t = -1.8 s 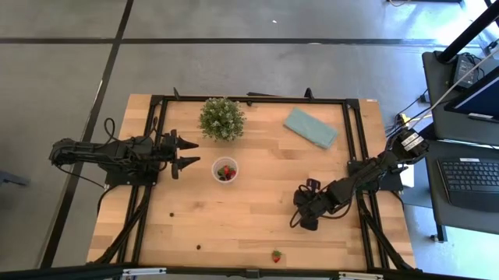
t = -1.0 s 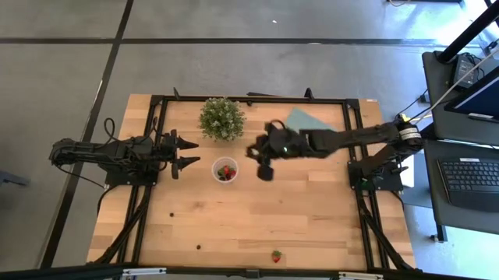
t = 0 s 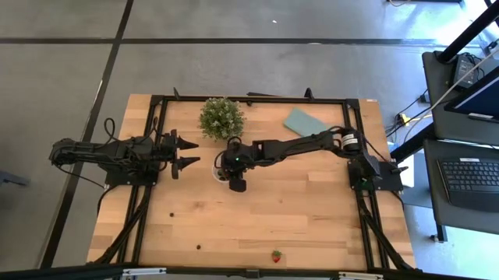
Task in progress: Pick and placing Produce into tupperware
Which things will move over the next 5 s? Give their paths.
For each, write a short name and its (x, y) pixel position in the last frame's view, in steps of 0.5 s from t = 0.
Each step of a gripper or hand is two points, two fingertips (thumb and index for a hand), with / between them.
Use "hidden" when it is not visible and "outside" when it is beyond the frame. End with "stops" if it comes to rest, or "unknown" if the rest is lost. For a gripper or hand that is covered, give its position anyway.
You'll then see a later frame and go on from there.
robot's right gripper: (223, 175)/(223, 170) (224, 177)/(224, 170) (225, 169)/(224, 160) (258, 189)/(255, 180) (267, 224)/(268, 214) (266, 255)/(269, 246) (266, 259)/(274, 248) (264, 267)/(273, 254) (271, 262)/(282, 252) (272, 267)/(283, 257) (271, 262)/(281, 252)

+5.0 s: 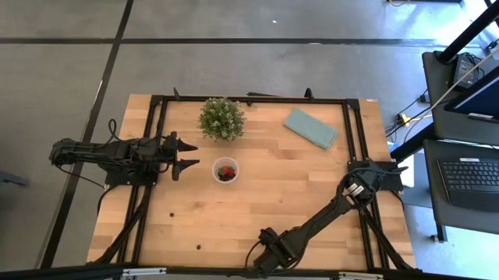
robot's left gripper: (198, 149)/(199, 160) (198, 149)/(199, 160) (198, 149)/(199, 160) (198, 149)/(199, 160) (198, 149)/(199, 160) (199, 153)/(199, 165) stops
robot's right gripper: (271, 262)/(281, 252) (273, 260)/(284, 251) (276, 261)/(283, 255) (276, 259)/(281, 255) (270, 255)/(275, 250) (245, 221)/(250, 216) (226, 168)/(230, 163) (226, 174)/(230, 169) (225, 174)/(230, 168) (220, 171)/(228, 161) (254, 118)/(264, 108)

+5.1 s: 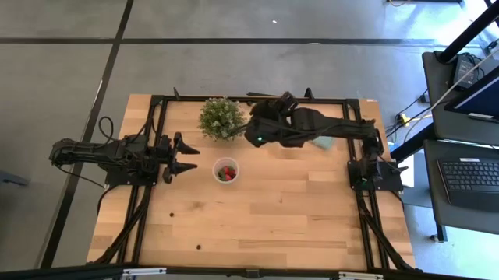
robot's left gripper: (200, 153)/(198, 165) (200, 151)/(198, 162) (200, 150)/(199, 162) (200, 150)/(200, 162) (199, 146)/(200, 157) stops
robot's right gripper: (258, 113)/(269, 103) (255, 107)/(262, 95) (252, 89)/(259, 79) (257, 103)/(263, 95) (252, 101)/(260, 94) (252, 106)/(259, 100) (248, 105)/(255, 99) (251, 109)/(258, 103) stops

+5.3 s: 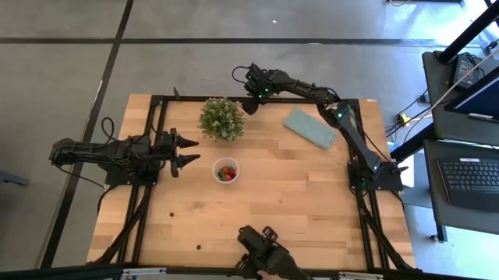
human hand: (258, 272)/(267, 264) (260, 269)/(269, 261) (262, 268)/(271, 260) (261, 268)/(271, 260) (261, 266)/(270, 257) (261, 265)/(269, 256) stops

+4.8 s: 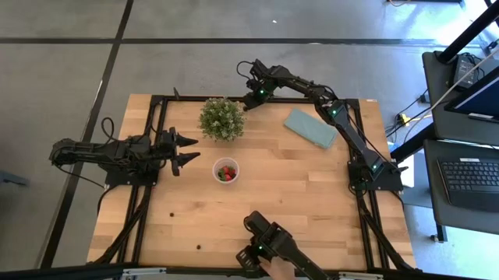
human hand: (259, 262)/(268, 254) (259, 262)/(268, 254) (255, 265)/(262, 255) (249, 269)/(256, 259) (249, 270)/(256, 260) (249, 271)/(257, 261) (251, 273)/(259, 263) (255, 276)/(263, 264) (266, 266)/(271, 250) (262, 253)/(267, 241) (255, 245)/(261, 237)
robot's right gripper: (248, 109)/(250, 108) (248, 109)/(250, 108) (245, 109)/(248, 108) (237, 108)/(240, 107) (238, 107)/(240, 105) (238, 109)/(244, 104) (239, 110)/(243, 104) (241, 111)/(244, 102) (251, 113)/(253, 104) (251, 116)/(248, 105) (251, 116)/(245, 106)

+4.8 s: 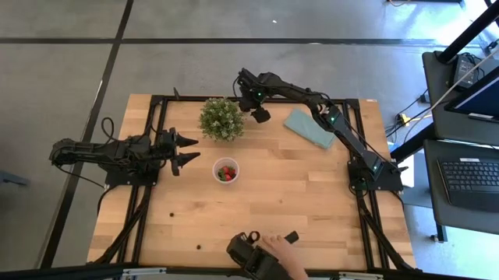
dark blackberry: (246, 108) hidden hidden hidden hidden hidden hidden hidden (246, 108) (237, 133) (229, 163)
human hand: (257, 246)/(263, 237) (253, 243)/(257, 236) (250, 242)/(251, 234) (249, 241)/(251, 234) (249, 241)/(250, 234) (249, 240)/(249, 233) (254, 241)/(256, 234) (262, 245)/(266, 237) outside outside outside
robot's right gripper: (251, 116)/(246, 106) (251, 115)/(245, 106) (249, 113)/(243, 104) (252, 113)/(244, 105) (251, 112)/(243, 104) (253, 115)/(245, 108) (251, 113)/(247, 110) (256, 106)/(253, 102) (250, 99)/(250, 94) (228, 146)/(226, 140) (223, 166)/(221, 161)

